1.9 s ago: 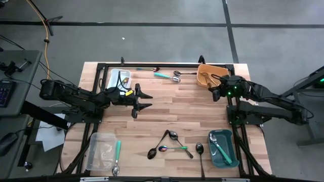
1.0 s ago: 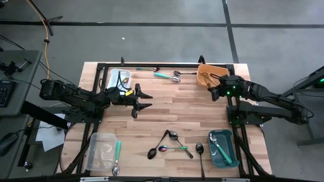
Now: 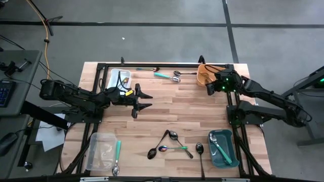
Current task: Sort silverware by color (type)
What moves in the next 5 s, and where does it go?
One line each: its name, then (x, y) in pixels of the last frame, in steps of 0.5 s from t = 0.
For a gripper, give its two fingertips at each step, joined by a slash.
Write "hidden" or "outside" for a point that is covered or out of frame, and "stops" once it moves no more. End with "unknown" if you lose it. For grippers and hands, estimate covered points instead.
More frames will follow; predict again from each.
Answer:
gold spoon: (208, 80) (208, 81) (208, 87) (208, 94) (207, 101) (207, 105) (207, 105) (207, 105) (207, 105) (212, 100) hidden
robot's right gripper: (206, 85)/(206, 85) (207, 86)/(207, 86) (217, 82)/(219, 81) (213, 84)/(216, 83) (210, 99)/(212, 98) (204, 107)/(206, 106) (206, 108)/(209, 107) (205, 109)/(208, 108) (207, 109)/(209, 109) (211, 101)/(211, 101) (223, 83)/(223, 83)

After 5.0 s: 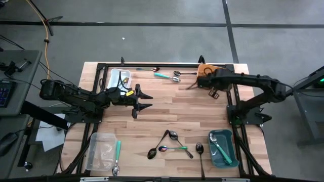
robot's right gripper: (223, 83)/(223, 83) (219, 76)/(219, 76) (218, 79)/(219, 77) (222, 82)/(223, 79) (188, 94)/(189, 93) (181, 96)/(181, 94) (174, 97)/(174, 94) (170, 94)/(170, 92) stops

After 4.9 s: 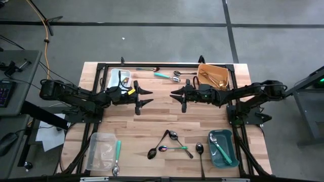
teal-handled spoon: (167, 77) (167, 77) (167, 77) (167, 77) (167, 77) (167, 77) (167, 77) (167, 77) (167, 77) (159, 80) (156, 82)
robot's left gripper: (153, 93)/(154, 100) (153, 93)/(154, 100) (154, 84)/(156, 89) (153, 66)/(156, 70) (157, 67)/(160, 70) (156, 66)/(159, 68) (157, 67)/(161, 70) (157, 69)/(161, 71) (155, 71)/(159, 73) (151, 77)/(154, 79) (150, 69)/(152, 71)

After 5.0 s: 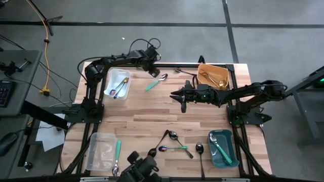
iridescent spoon: (148, 70) (148, 70) (148, 70) (147, 72) (144, 71) (148, 71) (145, 80) (140, 88) stops
robot's left gripper: (150, 69)/(152, 71) (149, 69)/(151, 72) (148, 70)/(149, 73) (147, 72)/(148, 73) (147, 72)/(147, 72) (151, 65)/(151, 65) (147, 81)/(147, 81) (141, 88)/(141, 88) stops

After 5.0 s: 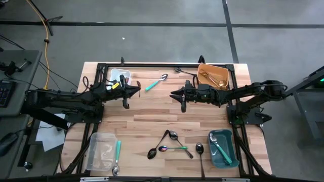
iridescent spoon: (139, 88) (138, 80) (128, 79) (122, 81) (121, 83) stops
robot's left gripper: (141, 88)/(141, 88) (139, 80)/(139, 80) (127, 69)/(127, 69) (120, 78)/(120, 78) (118, 83)/(118, 83) (117, 82)/(119, 83) (125, 78)/(128, 80) (146, 86)/(148, 90) (148, 92)/(149, 97) (148, 94)/(149, 98) (148, 95)/(149, 99)

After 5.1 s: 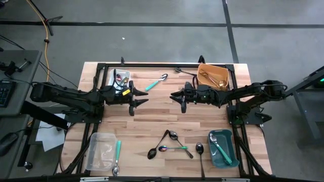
iridescent spoon: (172, 148) (172, 148) (172, 148) (172, 148) (172, 148) (172, 148) (172, 148) (175, 147) (182, 140) (174, 120) (170, 102)
robot's right gripper: (170, 97)/(170, 95) (170, 97)/(170, 95) (170, 110)/(170, 108) (177, 140)/(176, 137) (175, 150)/(175, 143) (174, 151)/(174, 143) (175, 152)/(176, 145) (176, 148)/(176, 148) (185, 140)/(185, 140) (173, 121)/(173, 121) (167, 102)/(167, 102)

